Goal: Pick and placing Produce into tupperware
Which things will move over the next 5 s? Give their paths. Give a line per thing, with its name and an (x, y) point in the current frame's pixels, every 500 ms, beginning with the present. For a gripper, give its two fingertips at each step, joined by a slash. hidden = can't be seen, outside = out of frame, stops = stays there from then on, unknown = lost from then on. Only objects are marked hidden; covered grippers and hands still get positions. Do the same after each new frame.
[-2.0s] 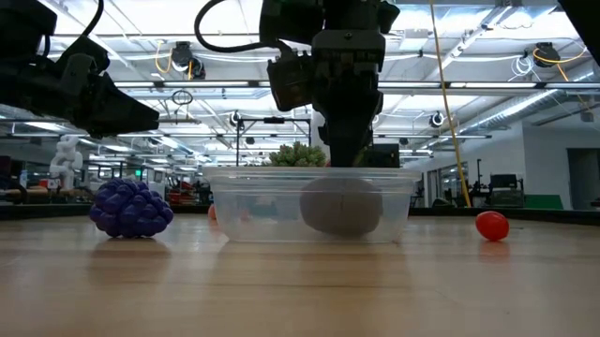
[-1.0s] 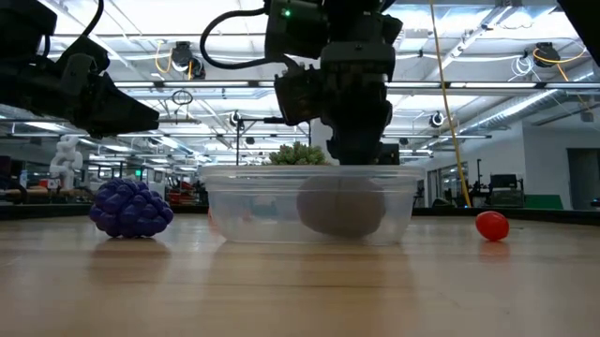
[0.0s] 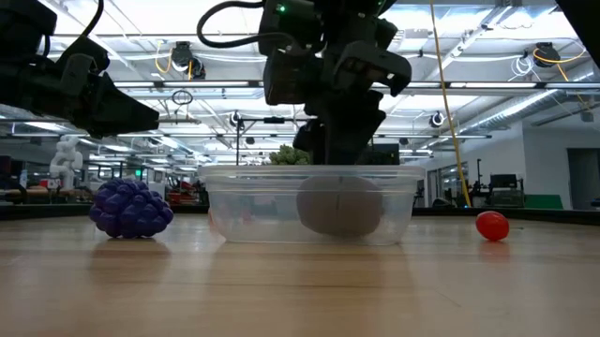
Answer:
brown kiwi: (339, 207) (339, 207) (339, 207) (339, 207) (339, 207) (339, 207) (339, 207) (362, 207) stops
red strawberry: hidden (302, 177) (295, 172) (292, 170) (293, 172) (294, 175) (295, 178) (302, 212) (296, 213) (291, 213) (285, 214)
robot's right gripper: (331, 188)/(321, 197) (310, 187)/(297, 192) (300, 183)/(285, 187) (298, 181)/(285, 186) (299, 182)/(286, 186) (303, 189)/(288, 190) (304, 193)/(290, 193) (312, 225)/(297, 222) (311, 226)/(292, 220) (280, 185)/(265, 180) (328, 154)/(314, 148)

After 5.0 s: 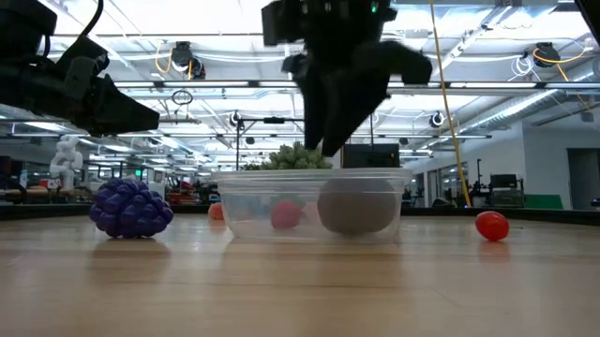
robot's left gripper: (158, 126)/(159, 118) (159, 126)/(159, 116) (159, 126)/(159, 117) (161, 136)/(161, 128) (161, 136)/(161, 129) (165, 126)/(167, 119) (165, 143)/(170, 138) stops
robot's right gripper: (328, 154)/(314, 148) (427, 113)/(422, 112) (444, 154)/(440, 151) (418, 169)/(415, 166) (399, 171)/(397, 169) (356, 174)/(357, 173) (321, 167)/(323, 169) (306, 170)/(310, 173) (307, 197)/(309, 196) (304, 208)/(306, 206) (309, 216)/(312, 214)

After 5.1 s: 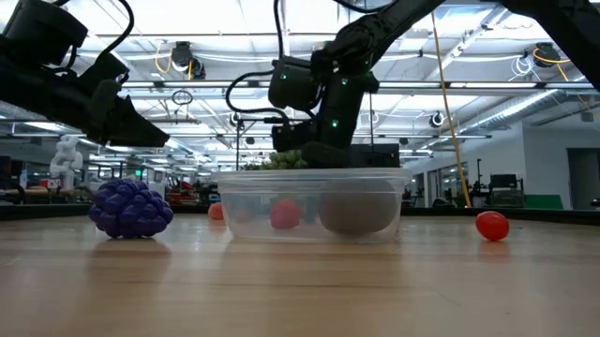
pinkish-red strawberry: hidden hidden hidden hidden (294, 144) (298, 140) (308, 155) (314, 169) (316, 177) (318, 185) (324, 195)
robot's right gripper: (310, 223)/(313, 220) (306, 222)/(309, 220) (308, 222)/(309, 220) (306, 208)/(307, 207) (292, 160)/(293, 163) (294, 140)/(294, 146) (308, 172)/(308, 176) (307, 172)/(308, 176) (309, 186)/(310, 189) (312, 197)/(313, 199) (321, 209)/(321, 210)

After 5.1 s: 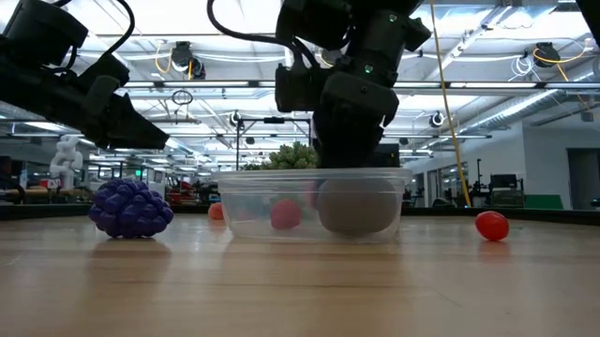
pinkish-red strawberry: (325, 197) (324, 212) (321, 216) stops
robot's left gripper: (166, 145)/(169, 139) (166, 145)/(169, 138) (166, 145)/(169, 138) (166, 145)/(169, 138) (166, 145)/(170, 138) (167, 144)/(169, 136) (175, 114)/(170, 100) (194, 145)/(201, 150) (205, 179)/(210, 178) (210, 197)/(215, 197) (219, 209)/(225, 211)
robot's right gripper: (316, 207)/(316, 208) (312, 205)/(312, 206) (278, 145)/(280, 154) (279, 140)/(279, 149) (275, 134)/(278, 145) (262, 108)/(265, 127) (241, 96)/(241, 112) (253, 3)/(258, 9) outside stops

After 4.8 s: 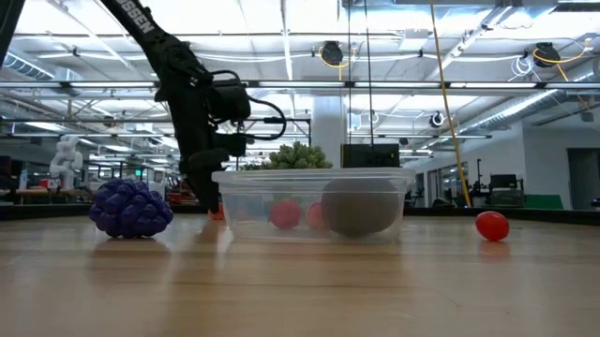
robot's left gripper: (213, 212)/(218, 213) (218, 209)/(224, 210) (215, 221)/(221, 223) (216, 223)/(221, 226) (220, 205)/(226, 207) (216, 208)/(222, 210) (217, 207)/(222, 209) (220, 207)/(225, 208) (216, 208)/(222, 210) (213, 224)/(219, 226) (217, 224)/(221, 226)

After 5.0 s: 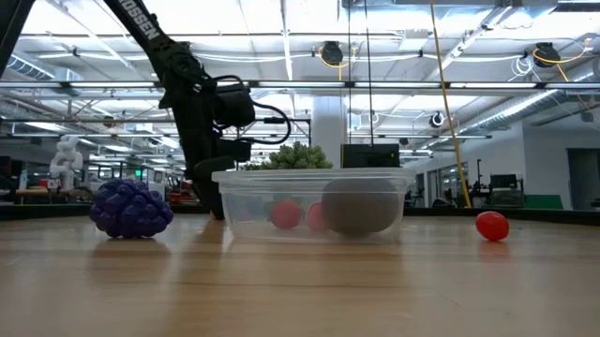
orange-red strawberry: (217, 212) (217, 203) (212, 184) (228, 156) (243, 129) (251, 138) (256, 156) (261, 173) (258, 189) (253, 203) (248, 218)
robot's left gripper: (217, 224)/(221, 226) (221, 206)/(224, 207) (208, 190)/(211, 189) (210, 138)/(208, 130) (245, 134)/(243, 123) (279, 166)/(277, 161) (263, 190)/(260, 189) (266, 189)/(260, 188) (274, 186)/(267, 190) (257, 124)/(255, 127) (242, 169)/(242, 173)

